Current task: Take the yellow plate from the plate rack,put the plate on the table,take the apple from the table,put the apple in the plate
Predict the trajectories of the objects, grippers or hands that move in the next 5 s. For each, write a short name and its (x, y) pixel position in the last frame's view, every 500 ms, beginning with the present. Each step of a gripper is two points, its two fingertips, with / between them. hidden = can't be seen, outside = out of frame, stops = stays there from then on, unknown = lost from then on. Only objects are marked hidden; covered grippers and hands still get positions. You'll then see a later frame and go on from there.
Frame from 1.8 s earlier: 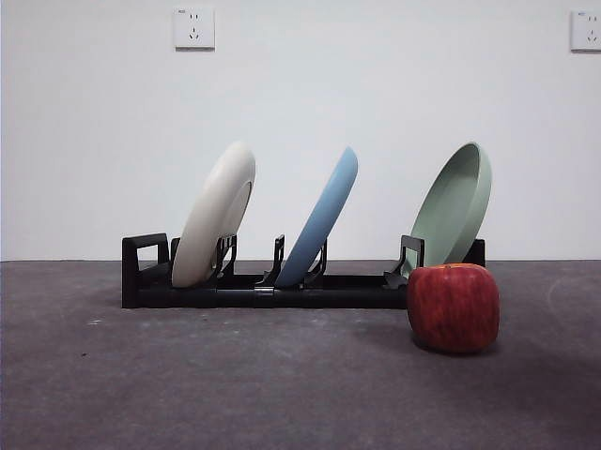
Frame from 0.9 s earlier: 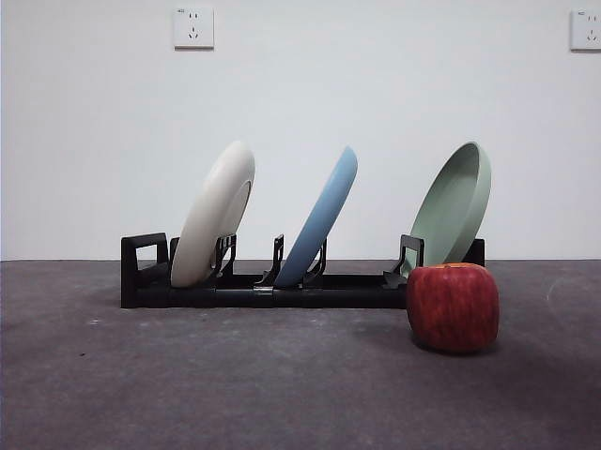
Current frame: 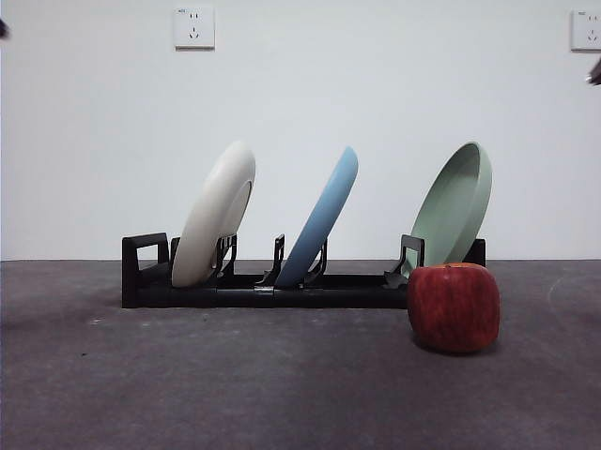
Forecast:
pale yellow plate: (214, 215) (214, 215) (214, 215) (213, 210) (161, 43) (209, 185) (255, 306) (266, 343) stops
red apple: (454, 307) (454, 307) (454, 307) (454, 307) (454, 307) (454, 307) (454, 307) (454, 307) (454, 307) (455, 307) (454, 277)
left gripper: (5, 36)/(8, 29) (110, 78)/(131, 59) (224, 136)/(249, 122) (244, 150)/(251, 151) outside (302, 206)/(315, 217) (325, 299)/(343, 318) (279, 154)/(329, 164) outside outside outside
right gripper: (587, 80)/(593, 84) (523, 82)/(563, 110) (519, 84)/(564, 115) (519, 84)/(564, 115) (519, 84)/(564, 115) (519, 84)/(564, 115) (519, 84)/(564, 115) (491, 61)/(553, 99) (435, 151)/(516, 172) (407, 277)/(498, 274) (406, 289)/(495, 270)

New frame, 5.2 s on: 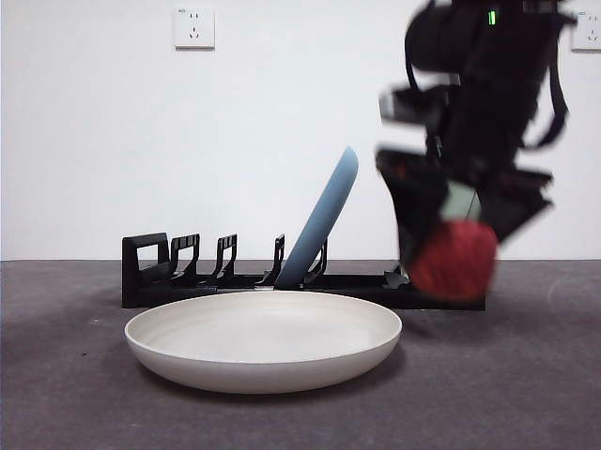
red apple: (453, 259) (308, 199) (271, 308) (270, 309) (261, 309) stops
left gripper: outside outside outside outside outside outside outside (129, 34)/(136, 29) (56, 115)/(63, 107) (11, 169)/(20, 157) outside
right gripper: (406, 272)/(492, 247) (261, 204)/(348, 197) (222, 321)/(316, 295) (220, 322)/(315, 299) (216, 299)/(318, 294) (251, 141)/(343, 164) (405, 41)/(431, 51) (509, 23)/(515, 28) (532, 141)/(537, 148) (547, 188)/(552, 196) (547, 188)/(552, 196)

